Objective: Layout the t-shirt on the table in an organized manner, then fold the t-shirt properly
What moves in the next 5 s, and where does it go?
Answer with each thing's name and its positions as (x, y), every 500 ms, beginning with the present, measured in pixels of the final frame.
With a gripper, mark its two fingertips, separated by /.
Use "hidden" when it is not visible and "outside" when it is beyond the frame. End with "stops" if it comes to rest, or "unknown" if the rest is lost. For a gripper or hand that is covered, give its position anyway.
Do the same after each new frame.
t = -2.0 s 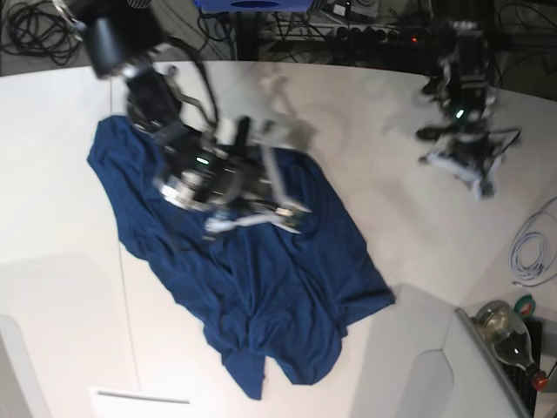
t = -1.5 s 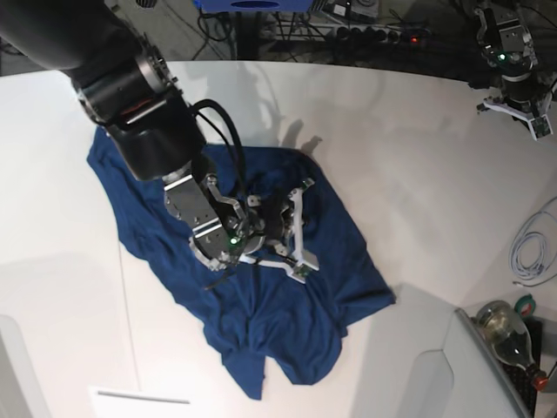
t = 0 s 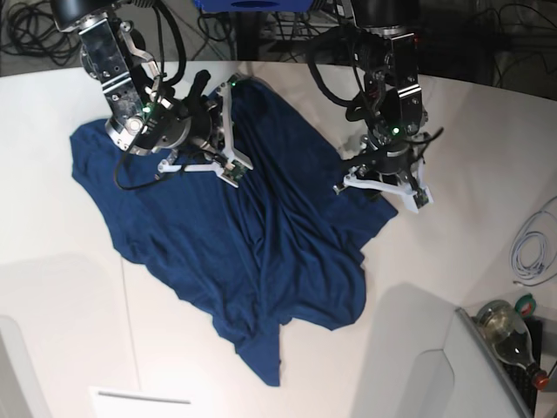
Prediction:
dark blue t-shirt: (236, 215) (236, 215) (234, 216) (234, 216) (235, 216) (238, 215) (246, 213) stops
robot's left gripper: (389, 187)/(374, 196) (382, 199)/(367, 220) (370, 209)/(361, 224) (368, 213)/(358, 228) (366, 214)/(365, 215) (386, 240)/(386, 241) (448, 185)/(447, 185) (455, 144)/(455, 144) (444, 135)/(426, 158) (427, 168)/(404, 189) (429, 178)/(413, 190)
robot's right gripper: (237, 141)/(235, 143) (235, 140)/(233, 142) (213, 154)/(211, 156) (209, 156)/(207, 158) (202, 161)/(200, 163) (202, 154)/(199, 156) (148, 178)/(142, 179) (91, 149)/(58, 134) (102, 160)/(68, 148) stops

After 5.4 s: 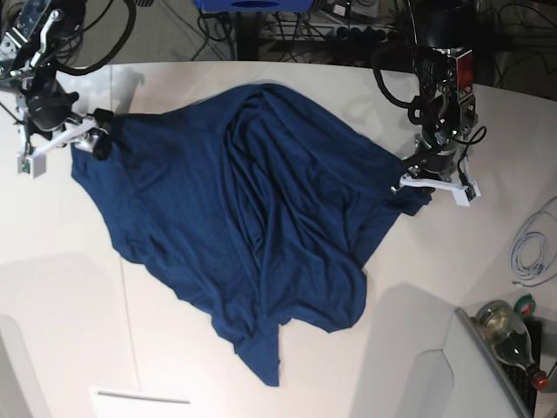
dark blue t-shirt: (250, 213) (249, 216) (247, 220) (246, 232) (253, 284) (236, 337) (183, 375) (203, 346) (235, 291) (239, 246) (242, 211)
robot's left gripper: (417, 183)/(416, 184) (418, 175)/(417, 175) (418, 164)/(417, 164) (454, 227)/(453, 227) (464, 375)/(463, 376) outside outside (467, 395)/(466, 395) (477, 195)/(476, 195) (471, 124)/(470, 125) (465, 109)/(464, 109)
robot's right gripper: (98, 162)/(63, 149) (85, 141)/(56, 122) (100, 138)/(93, 134) (40, 193)/(39, 193) (21, 325)/(20, 324) outside outside outside (38, 192)/(37, 191) (59, 127)/(58, 126) (45, 121)/(26, 108)

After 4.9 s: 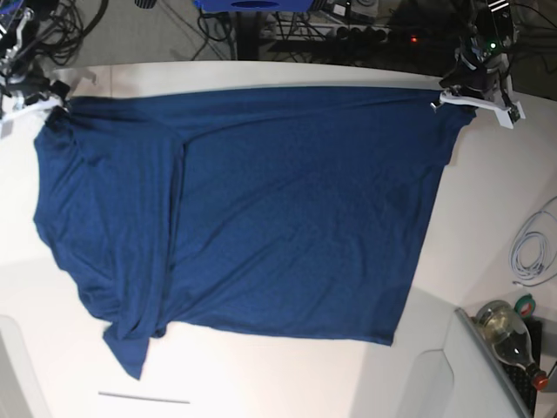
robot's left gripper: (465, 108)/(465, 108) (506, 91)/(479, 114) (441, 169)/(440, 169) (440, 145)/(440, 145) (450, 161)/(449, 161) (474, 166)/(473, 166) (496, 159)/(496, 159) (492, 147)/(492, 147) stops
robot's right gripper: (52, 121)/(35, 109) (23, 139)/(3, 127) (39, 155)/(38, 155) (42, 150)/(42, 149) (36, 142)/(36, 142) (100, 169)/(75, 165) (100, 151)/(75, 147) (88, 143)/(85, 143) (93, 134)/(89, 134) (101, 145)/(81, 143) (88, 138)/(88, 138)

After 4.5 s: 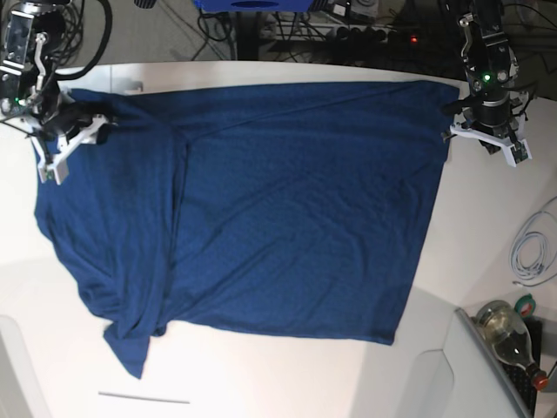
robot's left gripper: (492, 148)/(491, 148) (493, 148)/(493, 148) (495, 150)/(495, 150) (471, 139)/(471, 139) (474, 132)/(474, 132) (466, 141)/(466, 141) (453, 107)/(453, 107) (467, 119)/(467, 119) (470, 129)/(470, 129) (512, 121)/(512, 121) (520, 116)/(520, 116)
robot's right gripper: (101, 145)/(81, 143) (88, 138)/(88, 138) (87, 116)/(87, 116) (100, 83)/(100, 83) (99, 80)/(99, 80) (60, 117)/(48, 115) (60, 122)/(58, 121) (48, 124)/(47, 124) (51, 148)/(48, 148) (97, 276)/(72, 275) (100, 275)/(78, 271)

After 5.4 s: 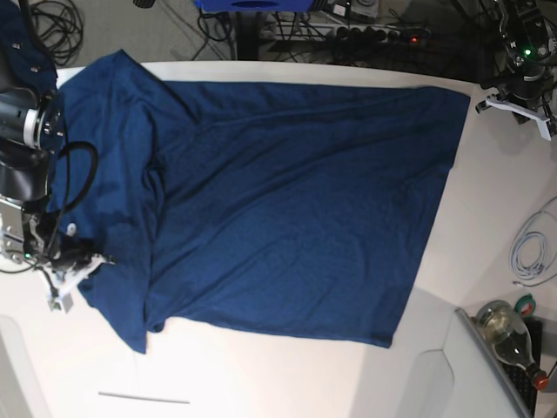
dark blue t-shirt: (243, 204) (243, 204) (243, 204) (243, 204) (243, 204) (243, 204) (243, 204) (242, 204) (241, 204) (240, 195) (242, 187)
robot's left gripper: (520, 117)/(520, 117) (519, 116)/(519, 117) (485, 94)/(483, 95) (488, 100)/(464, 111) (479, 101)/(456, 113) (450, 109)/(449, 109) (450, 108)/(449, 108) (450, 108)/(449, 108) (466, 121)/(465, 121) (482, 119)/(481, 120) (477, 106)/(476, 106)
robot's right gripper: (97, 274)/(92, 273) (97, 271)/(83, 269) (69, 202)/(41, 201) (55, 166)/(31, 161) (44, 150)/(20, 145) (57, 120)/(23, 109) (64, 109)/(36, 95) (70, 101)/(57, 94) (46, 113)/(45, 113) (28, 106)/(28, 106) (37, 110)/(37, 110)

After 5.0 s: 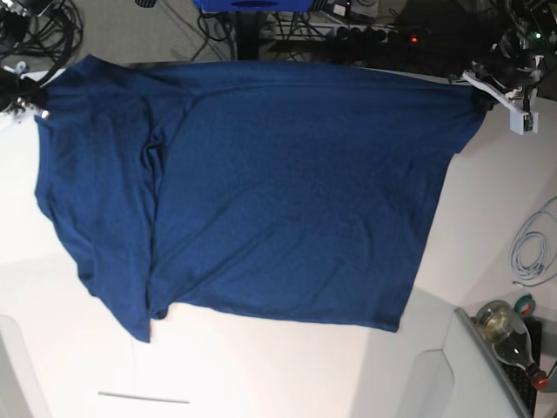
dark blue t-shirt: (242, 187) (240, 194) (239, 201) (238, 203) (237, 201) (235, 199) (235, 206) (236, 211) stops
robot's left gripper: (477, 106)/(476, 106) (472, 148)/(471, 148) (450, 148)/(449, 148) (447, 148)/(446, 149) (448, 147)/(447, 147) (449, 146)/(448, 147) (449, 147)/(448, 147) (455, 155)/(454, 156) (443, 163)/(441, 163) (435, 187)/(434, 187) (426, 191)/(425, 192)
robot's right gripper: (37, 110)/(37, 110) (55, 136)/(55, 136) (56, 141)/(56, 141) (47, 138)/(27, 125) (100, 108)/(79, 100) (93, 101)/(88, 99) (77, 148)/(76, 148) (78, 172)/(77, 171) (68, 180)/(49, 172) (70, 163)/(50, 156) (82, 141)/(62, 141)

